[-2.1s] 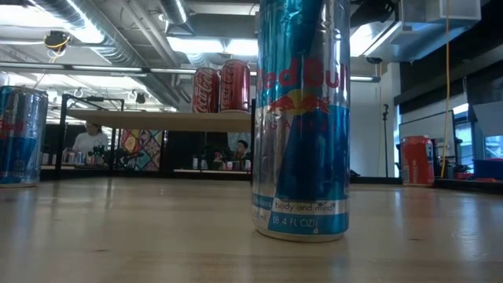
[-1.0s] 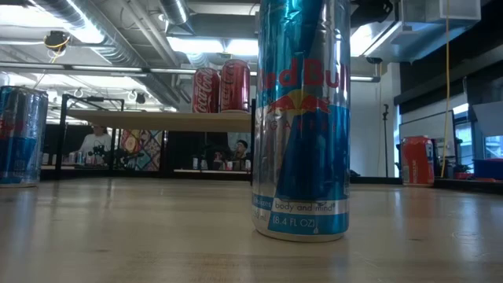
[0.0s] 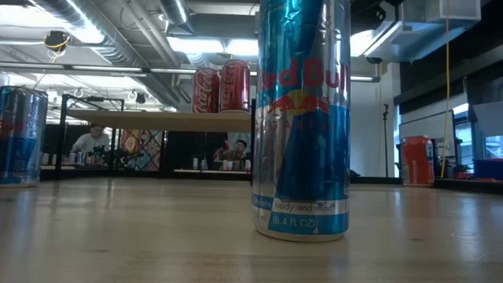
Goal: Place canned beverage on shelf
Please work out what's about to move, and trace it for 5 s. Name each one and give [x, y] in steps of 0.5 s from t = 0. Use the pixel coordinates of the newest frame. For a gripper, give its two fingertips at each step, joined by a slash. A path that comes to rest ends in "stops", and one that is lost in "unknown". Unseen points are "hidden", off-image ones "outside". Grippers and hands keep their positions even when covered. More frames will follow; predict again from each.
robot's left gripper: outside outside outside outside [61, 102]/[13, 76] [86, 103]/[38, 84] [87, 118]/[18, 96] [95, 55]/[65, 24] outside outside outside
robot's right gripper: [348, 17]/[340, 38] [348, 16]/[340, 38] [348, 16]/[340, 38] [347, 16]/[339, 38] [340, 9]/[336, 34] [338, 10]/[336, 36] [336, 18]/[334, 43] [337, 18]/[333, 42] [305, 21]/[301, 47] [232, 53]/[244, 78] [146, 96]/[178, 113]

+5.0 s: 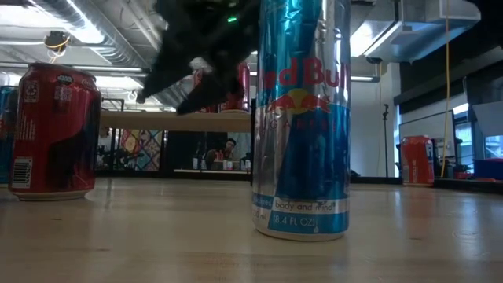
red Star Wars Coca-Cola can: [55, 132] [50, 131] [29, 126] [29, 126] [32, 126] [39, 128] [37, 128] [33, 128] stops
robot's left gripper: outside outside/[5, 102] outside/[0, 116] outside outside outside outside/[3, 88] outside outside [23, 41]/[22, 2] [28, 67]/[31, 30]
robot's right gripper: [146, 96]/[178, 113] [103, 114]/[142, 130] [68, 97]/[116, 125] [115, 102]/[153, 116] [94, 88]/[135, 109] [111, 107]/[150, 116] [81, 108]/[124, 125] [76, 128]/[123, 142] [116, 83]/[151, 103] [210, 40]/[227, 55] [290, 28]/[301, 42]

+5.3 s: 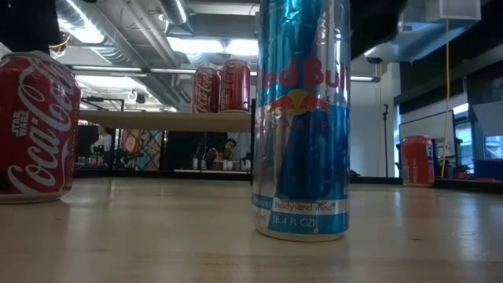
red Star Wars Coca-Cola can: [31, 127] [31, 127] [63, 102] [143, 40] [174, 47] [194, 71] [205, 85] stops
robot's left gripper: [48, 81]/[52, 49] [44, 105]/[41, 75] [53, 120]/[46, 98] [142, 29]/[148, 1] [184, 33]/[193, 18] [196, 76]/[202, 65] [203, 85]/[210, 72] [201, 65]/[209, 50] [187, 36]/[198, 18] [169, 31]/[181, 8] [170, 30]/[182, 7]
robot's right gripper: [324, 48]/[337, 65] [331, 48]/[343, 67] [334, 47]/[343, 64] outside/[362, 19] [362, 7]/[362, 28] [359, 22]/[363, 38] [359, 25]/[364, 40] [360, 27]/[364, 39] [364, 58]/[377, 64] [392, 109]/[407, 106] [400, 121]/[414, 115]

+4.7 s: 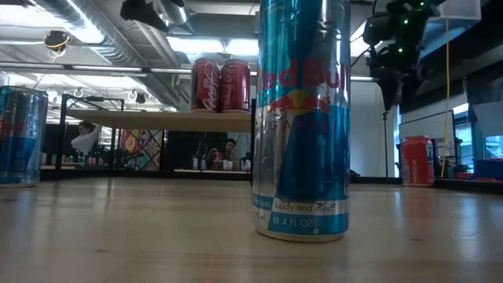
orange Fanta can: [417, 161] [417, 161] [417, 161] [417, 161] [417, 161] [406, 160] [388, 160] [380, 160] [375, 153] [369, 142] hidden
robot's left gripper: [169, 30]/[182, 7] [171, 29]/[182, 7] [171, 29]/[181, 7] [172, 29]/[181, 7] [172, 29]/[181, 7] [172, 29]/[181, 8] [172, 29]/[181, 7] [172, 29]/[181, 8] [172, 29]/[181, 8] [174, 23]/outside [172, 15]/outside
robot's right gripper: [387, 110]/[403, 107] [402, 125]/[416, 118] [402, 133]/[418, 125] [403, 142]/[420, 132] [402, 150]/[418, 141] [384, 142]/[402, 138] [360, 118]/[379, 119] [371, 142]/[389, 141] [369, 150]/[384, 150] [352, 116]/[364, 123] [320, 98]/[338, 109]

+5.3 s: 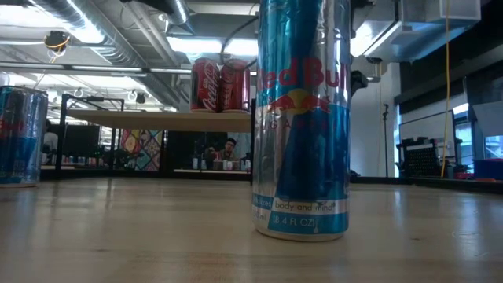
orange Fanta can: hidden hidden hidden hidden hidden hidden hidden hidden hidden [169, 20] [171, 48]
robot's left gripper: [174, 12]/outside [170, 9]/outside [181, 12]/outside [240, 35]/outside [267, 78]/[308, 57] [270, 112]/[315, 95] [271, 136]/[318, 123] [279, 120]/[310, 111] [229, 23]/outside [157, 5]/outside [155, 38]/[156, 27]
robot's right gripper: [311, 112]/[330, 121] [296, 131]/[315, 140] [288, 80]/[305, 98] [382, 53]/[386, 71] [426, 41]/[424, 66] [429, 39]/[424, 63] [429, 40]/[423, 63] [429, 40]/[422, 63] [401, 20]/[390, 48] [348, 39]/[351, 59] [338, 50]/[347, 68]

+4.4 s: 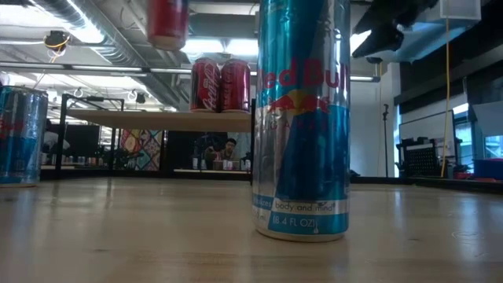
orange Fanta can: [168, 15] [170, 42] [172, 69] [174, 91] [173, 92] [172, 92] [172, 92] [173, 92] [175, 93] stops
robot's left gripper: [166, 5]/outside [152, 26]/[153, 15] [172, 74]/[176, 64] [177, 85]/[180, 76] [179, 85]/[183, 74] [179, 74]/[185, 63] [143, 58]/[155, 46] [147, 89]/[165, 81] [145, 88]/[164, 84] [153, 65]/[169, 57] [187, 14]/outside
robot's right gripper: [354, 35]/[353, 56] [339, 46]/[348, 65] [340, 53]/[347, 69] [341, 55]/[348, 71] [341, 55]/[349, 71] [341, 56]/[349, 72] [342, 56]/[349, 72] [342, 57]/[350, 73] [344, 59]/[352, 74] [342, 57]/[350, 73] [361, 18]/[356, 47]

